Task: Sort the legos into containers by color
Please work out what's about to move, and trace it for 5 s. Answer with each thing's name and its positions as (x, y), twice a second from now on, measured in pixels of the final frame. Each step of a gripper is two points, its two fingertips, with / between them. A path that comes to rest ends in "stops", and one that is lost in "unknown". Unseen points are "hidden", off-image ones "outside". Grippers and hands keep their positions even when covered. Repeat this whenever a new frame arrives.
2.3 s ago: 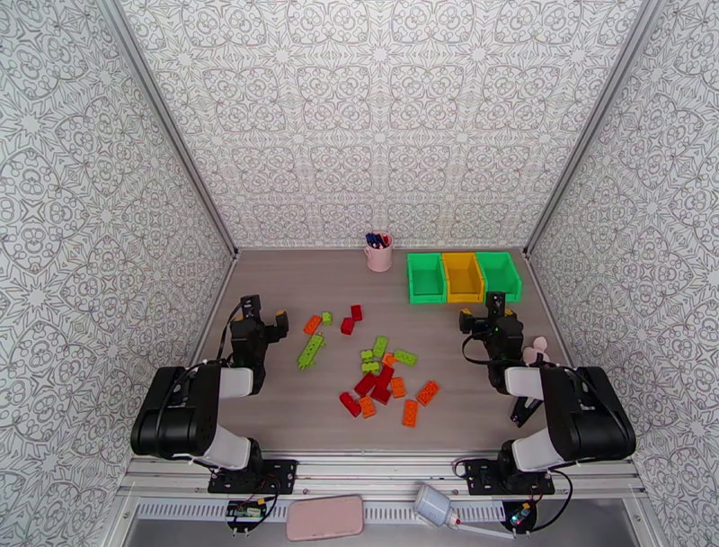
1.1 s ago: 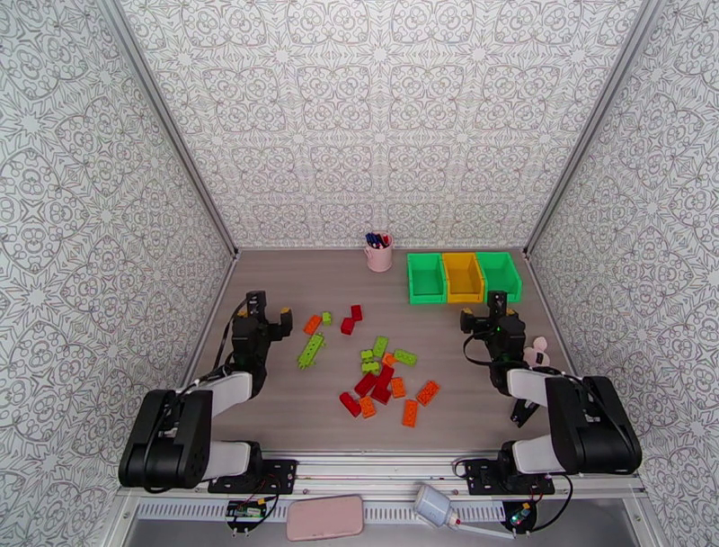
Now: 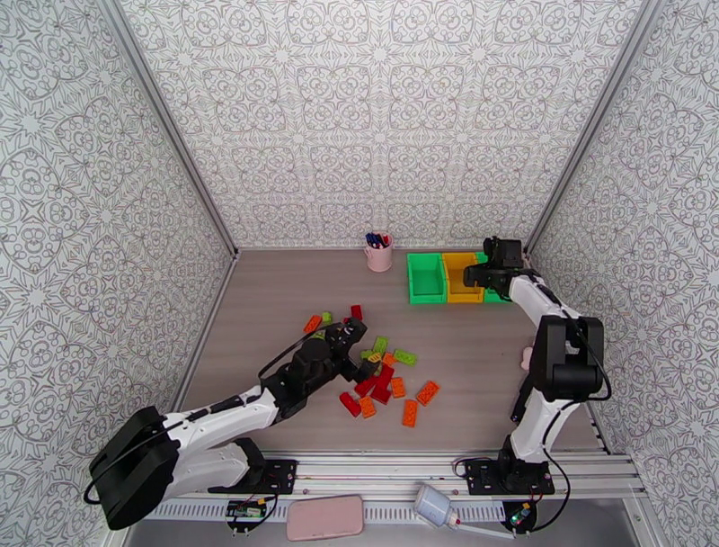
green bin: (426, 278) (426, 278) (424, 278) (399, 288) (376, 290) (361, 292) stops
yellow bin: (463, 277) (463, 277) (461, 278) (437, 288) (413, 291) (398, 291) stops
green bin: (499, 277) (499, 277) (497, 279) (474, 290) (452, 292) (437, 291) stops
rectangular red brick: (356, 313) (356, 313) (356, 313) (356, 313) (349, 312) (337, 313) stops
left gripper: (349, 335)/(376, 356) (357, 333)/(384, 355) (357, 333)/(383, 355) (352, 336)/(378, 358) (341, 335)/(371, 355) (319, 328)/(353, 341) (307, 326)/(342, 336) (303, 332)/(337, 344) (297, 339)/(330, 355) (296, 341)/(329, 359) (295, 344)/(328, 362)
right gripper: (467, 271)/(500, 272) (473, 275)/(490, 276) (476, 278)/(483, 278) (453, 288)/(460, 288) (430, 291)/(436, 291) (413, 292)/(421, 291) (410, 292)/(425, 290) (397, 299)/(421, 295) (371, 315)/(395, 307) (359, 322)/(379, 314) (347, 328)/(363, 321)

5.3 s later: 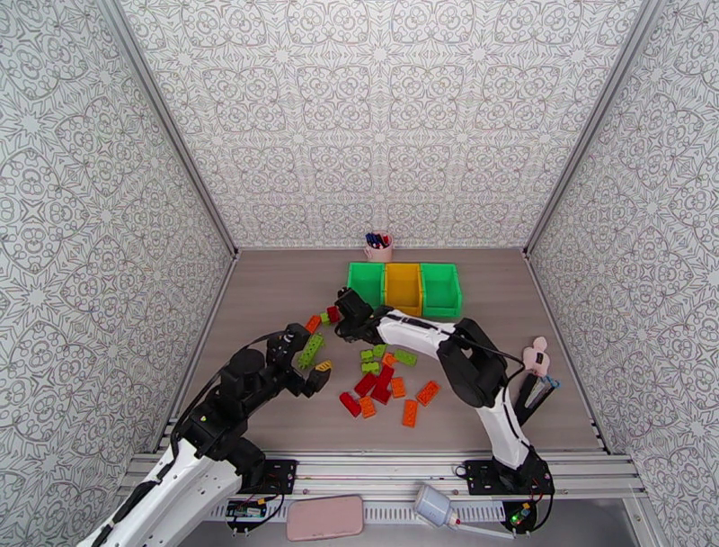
long lime green brick: (310, 351) (310, 351) (310, 351) (310, 351) (310, 351) (310, 351) (310, 351) (314, 347) (336, 323) (357, 300) (380, 284)
left gripper: (294, 346)/(327, 365) (319, 338)/(350, 359) (343, 331)/(373, 353) (319, 327)/(352, 341) (294, 323)/(330, 329) (301, 343)/(329, 348) (301, 347)/(322, 352) (309, 343)/(322, 348) (329, 320)/(343, 324) (350, 297)/(364, 301) (374, 280)/(387, 284)
right gripper: (339, 332)/(354, 325) (388, 309)/(402, 305) (436, 286)/(451, 285) (430, 291)/(456, 288) (425, 296)/(462, 290) (399, 323)/(431, 305) (395, 328)/(425, 308) (397, 328)/(426, 309) (404, 328)/(435, 309) (411, 328)/(443, 310) (416, 328)/(449, 311)

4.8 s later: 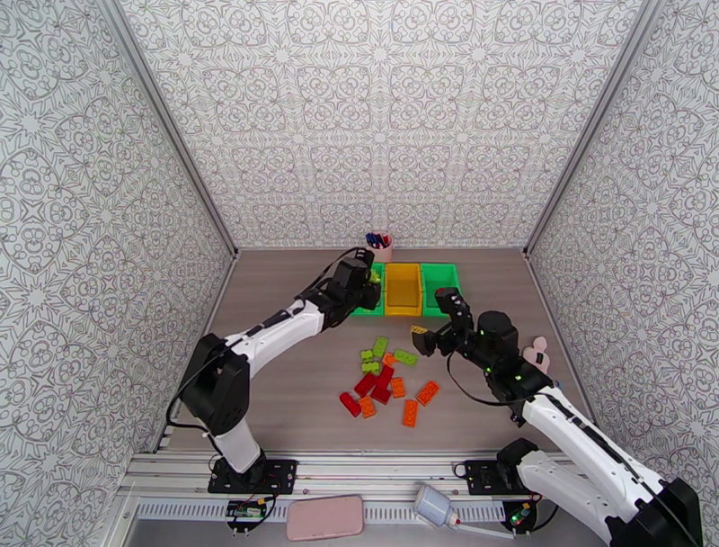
long lime green brick: (370, 286) (397, 281) (403, 286) (403, 291) (403, 291) (403, 291) (403, 291) (403, 291) (403, 291) hidden hidden
left gripper: (363, 283)/(376, 287) (390, 277)/(403, 280) (391, 274)/(413, 278) (382, 277)/(413, 282) (358, 298)/(389, 309) (334, 319)/(365, 335) (315, 336)/(346, 357) (315, 339)/(344, 360) (316, 338)/(346, 359) stops
right gripper: (416, 329)/(448, 311) (418, 328)/(450, 311) (422, 326)/(457, 311) (423, 328)/(458, 314) (406, 341)/(435, 327) (389, 354)/(412, 340) (376, 365)/(393, 351) (380, 364)/(394, 354) (382, 360)/(393, 352) (378, 329)/(389, 321) (368, 297)/(380, 290)

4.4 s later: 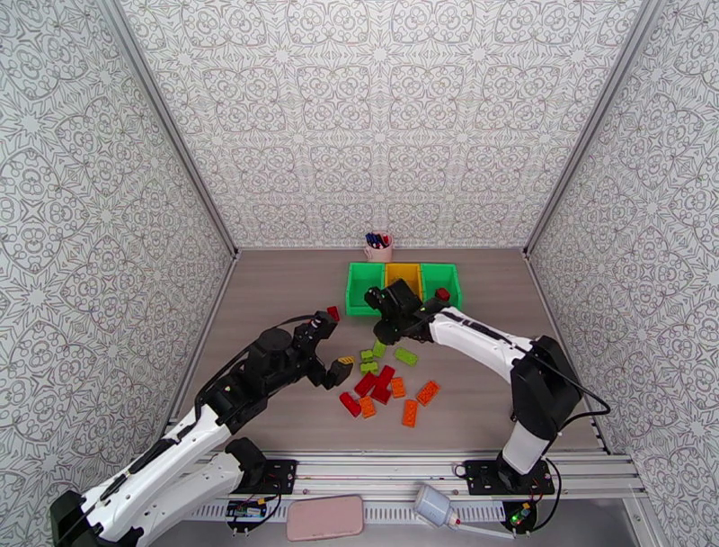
left gripper: (320, 338)/(349, 359) (319, 336)/(349, 357) (317, 335)/(348, 355) (304, 333)/(339, 347) (289, 329)/(325, 334) (290, 325)/(318, 328) (297, 323)/(320, 327) (302, 320)/(321, 324) (303, 318)/(322, 321) stops
right gripper: (380, 335)/(391, 328) (370, 304)/(382, 297) (361, 282)/(374, 276) (356, 281)/(373, 273) (355, 290)/(381, 277) (354, 310)/(382, 291) (352, 321)/(380, 300) (354, 321)/(381, 300) (357, 320)/(385, 299) (360, 319)/(388, 298) (362, 318)/(391, 297)

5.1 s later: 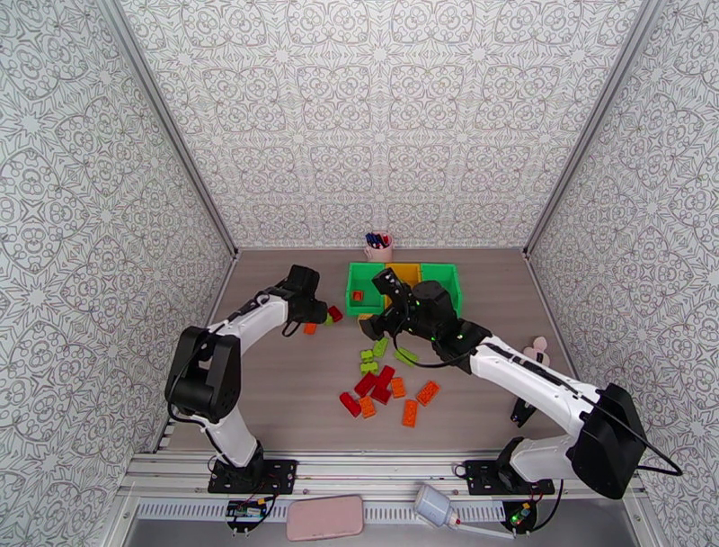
rectangular orange brick: (310, 325) (310, 325) (310, 325) (310, 325) hidden (345, 272) (367, 277) (373, 297) stops
left gripper: (302, 312)/(324, 315) (303, 316)/(321, 319) (304, 320)/(319, 323) (304, 318)/(317, 320) (310, 298)/(324, 301) (337, 274)/(351, 276) (361, 276)/(374, 279) (350, 280)/(376, 285) (330, 295)/(363, 306) (333, 321)/(363, 339) (345, 340)/(370, 362)
right gripper: (363, 317)/(392, 297) (363, 317)/(392, 297) (363, 317)/(392, 297) (364, 319)/(393, 298) (365, 321)/(394, 301) (369, 323)/(399, 303) (377, 322)/(408, 303) (387, 321)/(417, 303) (395, 340)/(417, 323) (397, 355)/(415, 339) (397, 360)/(413, 348)

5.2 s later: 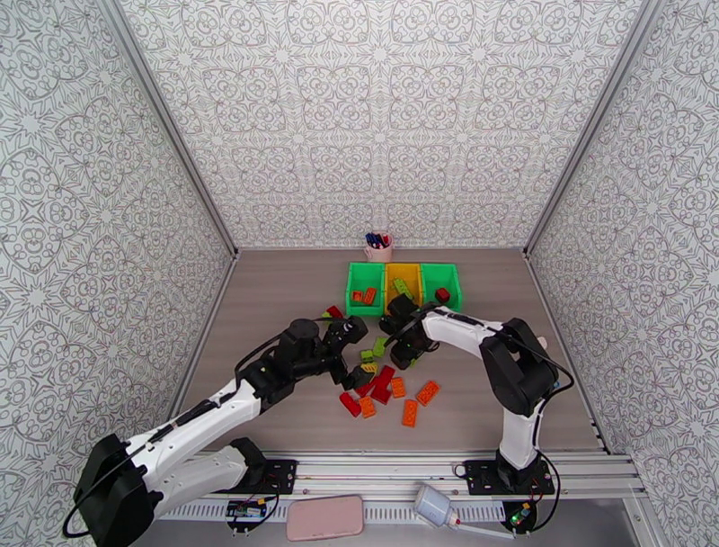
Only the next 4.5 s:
rectangular lime green brick: (406, 357) hidden hidden hidden hidden (395, 289) stops
left gripper: (349, 343)/(372, 367) (350, 343)/(374, 366) (350, 341)/(376, 363) (350, 337)/(378, 358) (344, 329)/(373, 347) (325, 314)/(359, 319) (319, 315)/(346, 312) (313, 316)/(334, 305) (317, 324)/(336, 315) (317, 323)/(334, 315)
right gripper: (398, 361)/(412, 350) (398, 351)/(409, 342) (399, 316)/(410, 309) (400, 280)/(414, 275) (394, 283)/(419, 277) (394, 293)/(425, 282) (391, 307)/(421, 291) (389, 321)/(417, 299) stops

